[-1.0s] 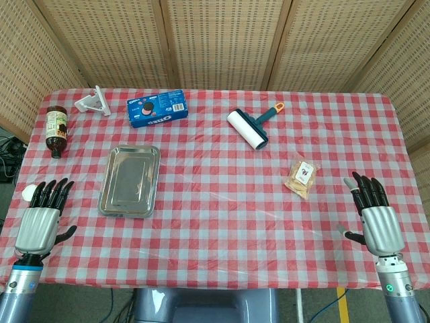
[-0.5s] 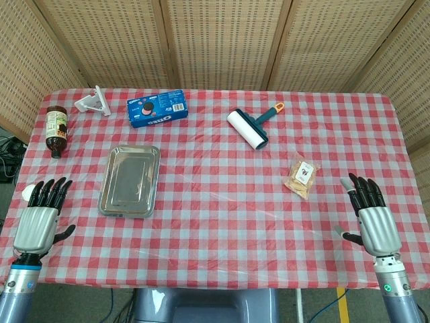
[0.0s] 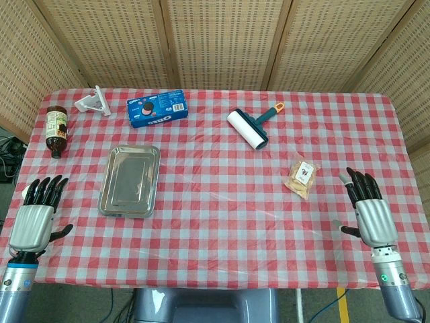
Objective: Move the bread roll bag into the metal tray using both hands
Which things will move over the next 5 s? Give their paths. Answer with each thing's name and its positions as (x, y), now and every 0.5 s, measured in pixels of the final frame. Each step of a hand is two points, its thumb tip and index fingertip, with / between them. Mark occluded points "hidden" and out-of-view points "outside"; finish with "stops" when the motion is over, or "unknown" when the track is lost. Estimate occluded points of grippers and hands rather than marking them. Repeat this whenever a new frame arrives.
clear bread roll bag: (302, 176) (302, 176) (302, 176) (302, 176) (299, 178) (293, 182) (278, 179) (246, 168) (216, 161) (199, 177) (195, 187)
right robot hand: (333, 221)/(339, 174) (321, 198)/(319, 152) (313, 190)/(308, 146) (306, 194)/(301, 154) (301, 195)/(296, 158) (297, 195)/(292, 163) (284, 191)/(277, 161) (251, 180)/(241, 148) (221, 173)/(209, 140) (218, 175)/(202, 138) (256, 181)/(247, 140)

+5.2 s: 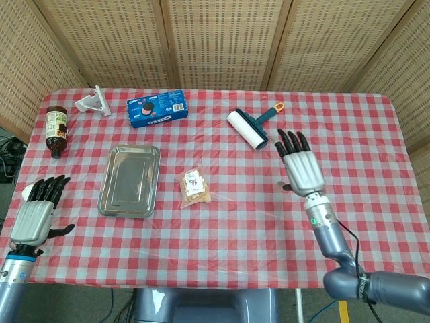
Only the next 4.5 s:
clear bread roll bag: (195, 187) (195, 187) (195, 187) (195, 187) (195, 187) (196, 183) (191, 169) (140, 169) (134, 177) (134, 178)
left robot hand: (74, 225)/(69, 178) (82, 228)/(81, 182) (117, 214)/(130, 171) (155, 198)/(182, 160) (175, 194)/(206, 165) (186, 192)/(211, 169) (179, 179)/(199, 155) (128, 180)/(145, 153) (124, 186)/(138, 160) (119, 190)/(134, 149)
right robot hand: (279, 183)/(276, 143) (325, 211)/(329, 164) (340, 215)/(350, 167) (349, 213)/(363, 164) (354, 211)/(373, 162) (354, 211)/(374, 162) (353, 211)/(374, 163) (348, 215)/(365, 166) (346, 216)/(361, 167) (346, 216)/(361, 168)

